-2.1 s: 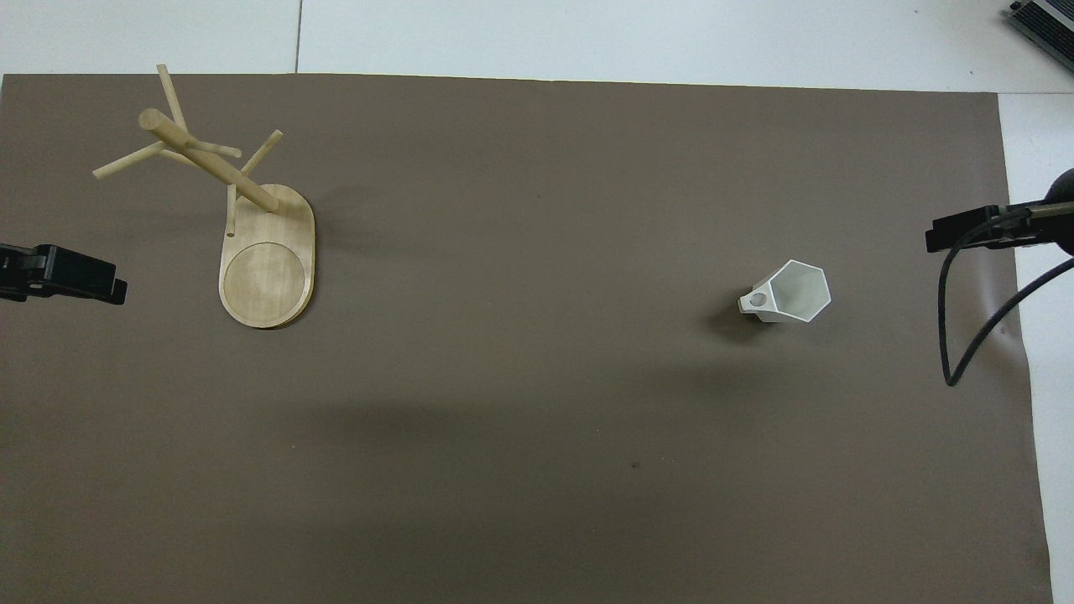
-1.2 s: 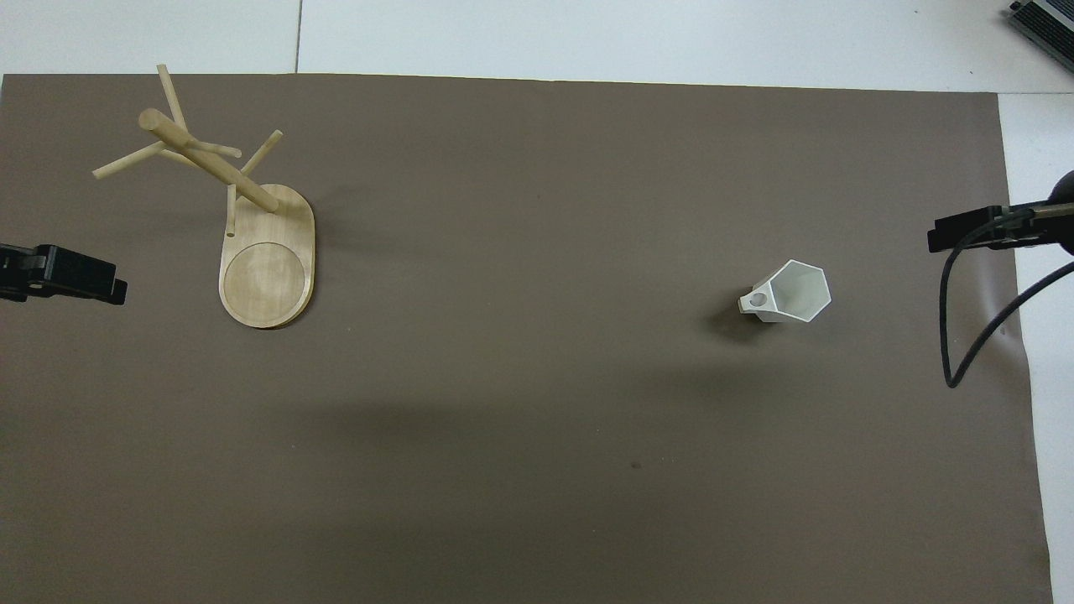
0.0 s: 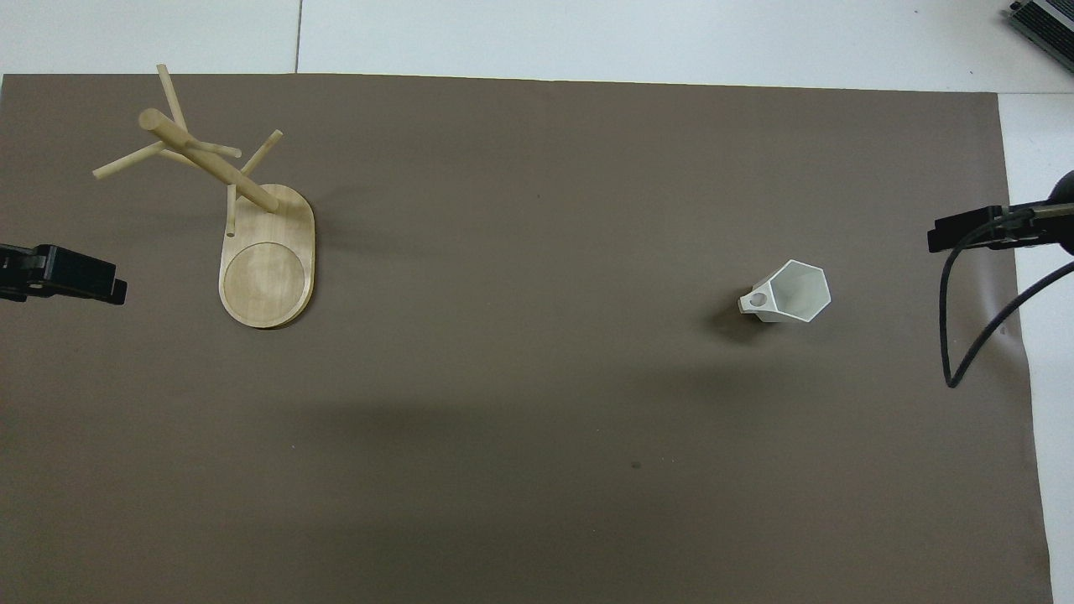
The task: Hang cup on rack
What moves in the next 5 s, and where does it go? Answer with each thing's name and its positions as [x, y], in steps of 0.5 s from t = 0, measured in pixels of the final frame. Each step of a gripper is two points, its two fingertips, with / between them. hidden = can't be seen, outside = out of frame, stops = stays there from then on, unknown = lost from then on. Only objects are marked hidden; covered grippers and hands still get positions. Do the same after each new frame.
robot's right gripper: [1027, 236]/[938, 241] [1028, 236]/[938, 241] [1029, 236]/[939, 241] [1025, 240]/[936, 245] [1001, 252]/[916, 257] [915, 273]/[845, 277] [880, 267]/[816, 271] [869, 279]/[807, 283] [861, 283]/[808, 285] [841, 284]/[799, 285] [822, 284]/[811, 285]

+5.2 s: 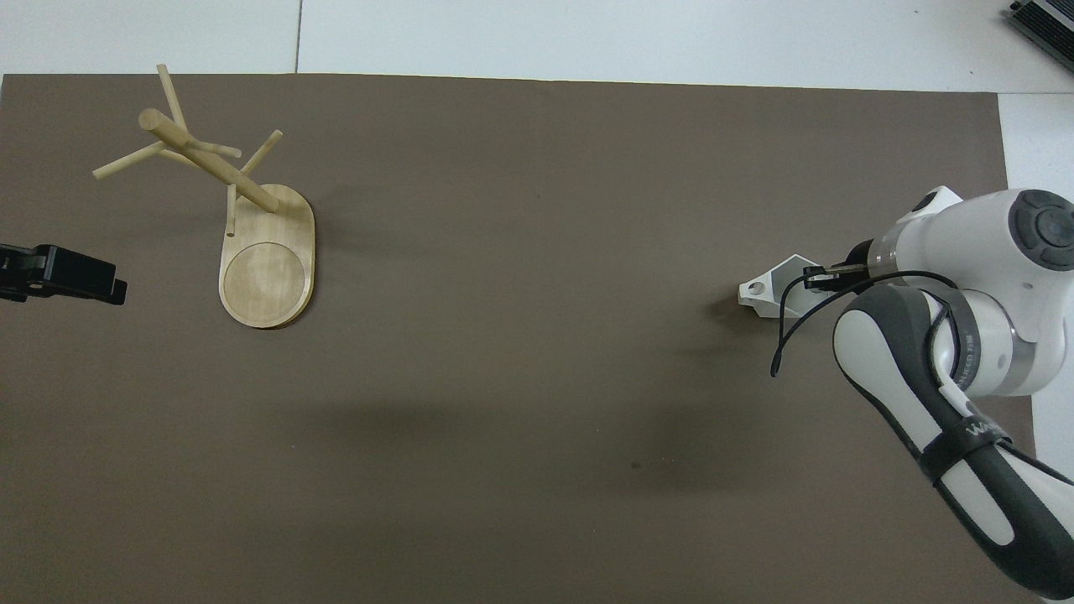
white faceted cup: [785, 289] [743, 253] [670, 242] [540, 266] [400, 276] [326, 281] [294, 295] [267, 299] [271, 294] stops
robot's left gripper: [111, 291]/[18, 289] [111, 291]/[18, 289] [111, 291]/[18, 289] [111, 291]/[18, 289] [118, 295]/[25, 290] [169, 309]/[102, 258] [179, 334]/[139, 261] [154, 338]/[135, 257] [150, 330]/[139, 260] [195, 342]/[179, 249] [192, 336]/[173, 243]
robot's right gripper: [818, 284]/[814, 284] [800, 264]/[798, 264] [713, 231]/[711, 231] [576, 274]/[574, 273] [466, 278]/[464, 277] [389, 274]/[387, 274] [352, 307]/[348, 306] [328, 305]/[324, 304] [332, 301]/[329, 300] stops

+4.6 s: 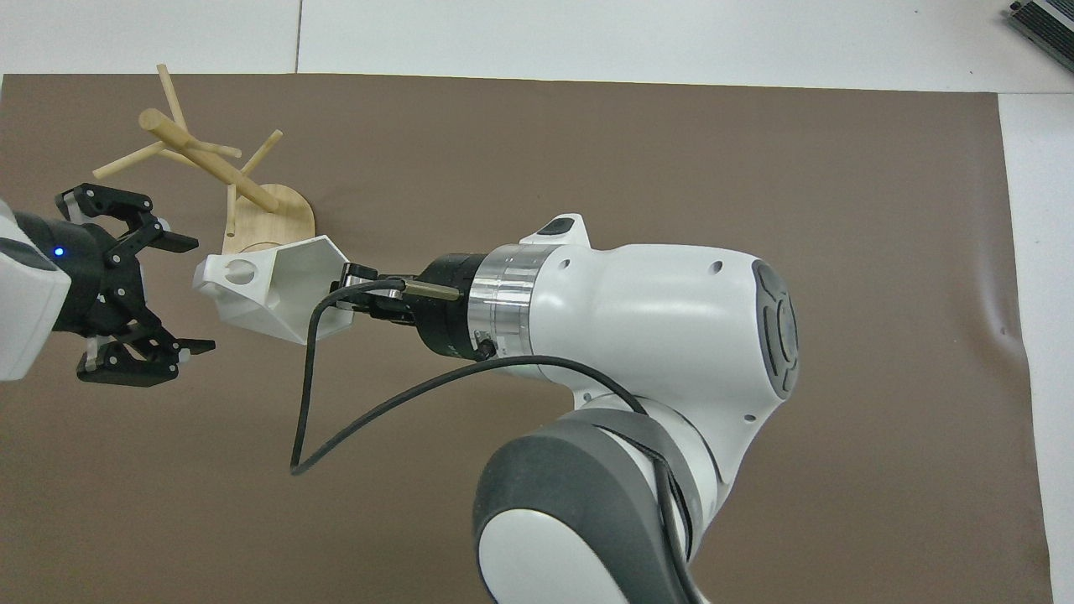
white faceted cup: [277, 289] [277, 289] [287, 281] [294, 275] [287, 271] [280, 268] [282, 266] [285, 262] [288, 259] stops
robot's left gripper: [201, 341]/[185, 247] [191, 336]/[171, 243] [191, 316]/[167, 222] [206, 317]/[186, 223] [216, 324]/[198, 229] [216, 325]/[199, 230] [238, 329]/[222, 237] [263, 323]/[249, 234] [274, 317]/[259, 227] [281, 316]/[266, 228] [284, 315]/[269, 226]
robot's right gripper: [338, 296]/[335, 295] [339, 295]/[336, 294] [340, 294]/[337, 293] [353, 284]/[350, 283] [348, 284]/[345, 283] [338, 284]/[336, 282] [339, 284]/[336, 282] [345, 278]/[342, 276] [346, 276]/[343, 275] stops

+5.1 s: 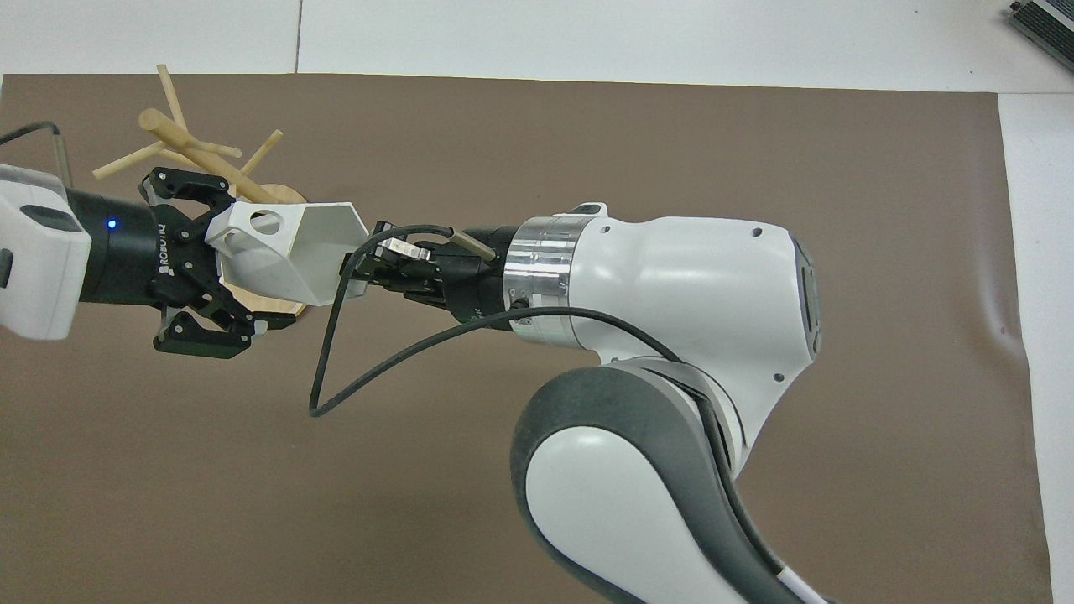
white faceted cup: [290, 252] [290, 252] [289, 253] [287, 258] [283, 272] [257, 270] [230, 256] [224, 218] [217, 207] [230, 208] [245, 193]
robot's left gripper: [284, 314]/[269, 226] [285, 315]/[270, 227] [286, 306]/[275, 238] [288, 313]/[279, 248] [274, 337]/[266, 272] [249, 339]/[238, 274] [225, 334]/[200, 277] [238, 296]/[197, 253] [236, 287]/[191, 253] [259, 284]/[212, 268] [278, 254]/[232, 246]
robot's right gripper: [349, 269]/[347, 267] [349, 268]/[346, 267] [347, 271]/[344, 270] [351, 273]/[340, 267] [375, 284]/[321, 256] [400, 265]/[331, 222] [459, 229]/[402, 178] [533, 239]/[488, 188] [634, 260]/[575, 231] [770, 255]/[693, 251] [833, 245]/[753, 256]

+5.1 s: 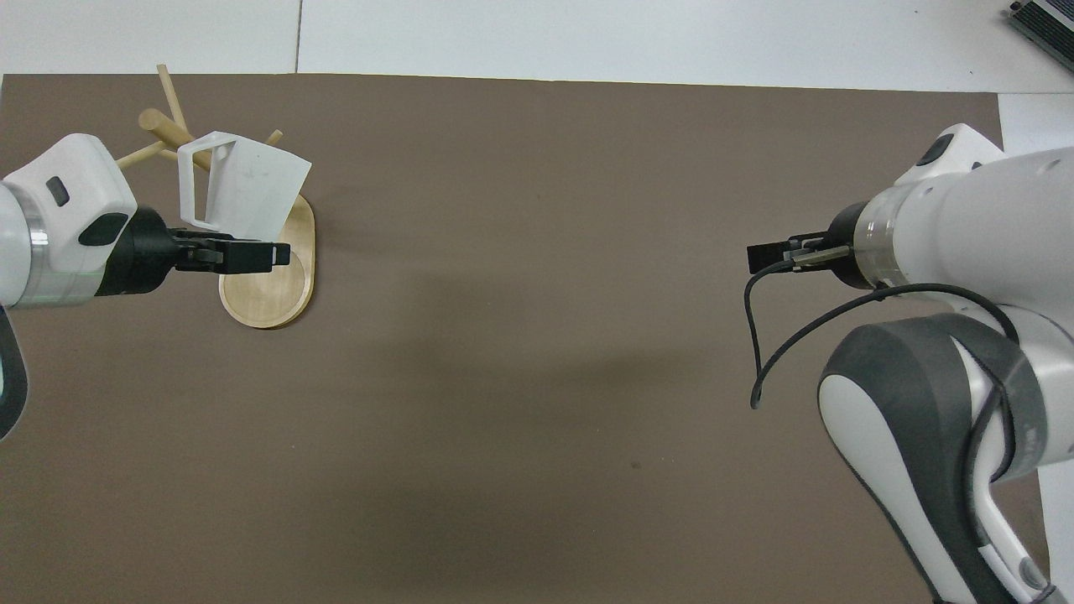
white faceted cup: [248, 190] [269, 185] [287, 181] [283, 178] [280, 168] [275, 161] [264, 155] [256, 156] [252, 157] [248, 159] [248, 167]
robot's left gripper: [281, 250]/[236, 243] [301, 241]/[258, 238] [318, 236]/[276, 235] [316, 233]/[274, 235] [316, 218]/[276, 223] [315, 209]/[275, 215] [304, 201]/[265, 209] [295, 201]/[256, 210] [294, 203]/[256, 212] [289, 204]/[251, 213] [288, 214]/[250, 224]
robot's right gripper: [841, 245]/[761, 256] [854, 243]/[774, 254] [882, 260]/[798, 269] [896, 260]/[812, 267] [918, 273]/[833, 278] [988, 270]/[898, 273] [1034, 271]/[941, 269] [1016, 273]/[922, 271] stops

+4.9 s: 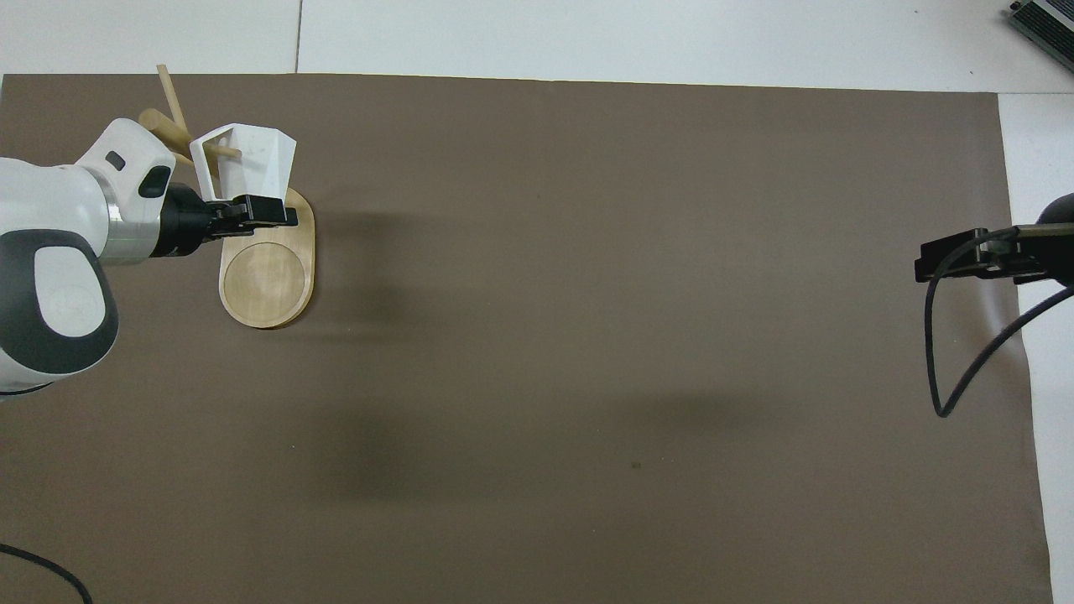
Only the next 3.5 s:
robot's left gripper: [288, 214]/[251, 224] [276, 217]/[230, 225] [255, 223]/[191, 229] [215, 253]/[141, 254] [169, 277]/[82, 273] [123, 258]/[26, 253] [113, 252]/[14, 246] [76, 260]/outside

